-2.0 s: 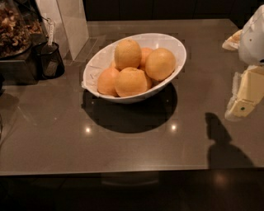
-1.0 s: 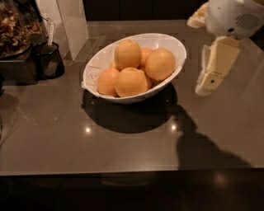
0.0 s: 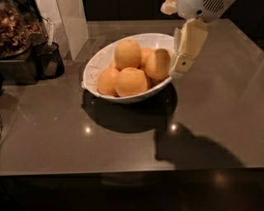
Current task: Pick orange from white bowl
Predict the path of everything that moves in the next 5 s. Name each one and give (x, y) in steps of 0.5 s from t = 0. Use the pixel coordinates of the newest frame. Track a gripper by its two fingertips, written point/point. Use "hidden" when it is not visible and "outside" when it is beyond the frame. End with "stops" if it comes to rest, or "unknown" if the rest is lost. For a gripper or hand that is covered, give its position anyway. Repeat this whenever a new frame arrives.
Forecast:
robot gripper: (175, 75)/(165, 10) (159, 63)/(150, 7) (148, 56)/(141, 8) (141, 53)/(135, 11) (134, 52)/(127, 13) (126, 51)/(118, 14) (119, 51)/(108, 16) (125, 48)/(114, 13) (130, 49)/(121, 14) (135, 59)/(127, 27) (133, 68)/(125, 37)

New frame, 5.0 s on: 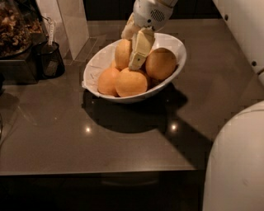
robot gripper: (133, 68)/(125, 37) (131, 66)/(120, 36) (121, 60)/(111, 30) (120, 57)/(109, 27) (124, 59)/(114, 29) (130, 62)/(121, 33) (132, 66)/(124, 37) (132, 66)/(124, 37) (132, 66)/(123, 38) (131, 66)/(123, 39) (130, 67)/(122, 41)

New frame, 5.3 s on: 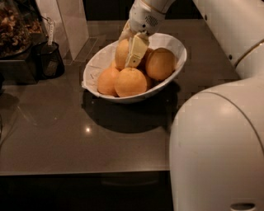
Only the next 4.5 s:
orange: (128, 54) (128, 54) (128, 54) (131, 42) (133, 30) (135, 22) (145, 19) (157, 23) (169, 31) (177, 36)
robot gripper: (130, 67)/(122, 42) (130, 67)/(124, 43) (130, 68)/(127, 45) (133, 57)/(129, 32) (136, 47)/(130, 19) (137, 39)/(133, 10) (145, 38)/(142, 7) (156, 42)/(155, 10) (165, 51)/(165, 15) (172, 57)/(172, 19)

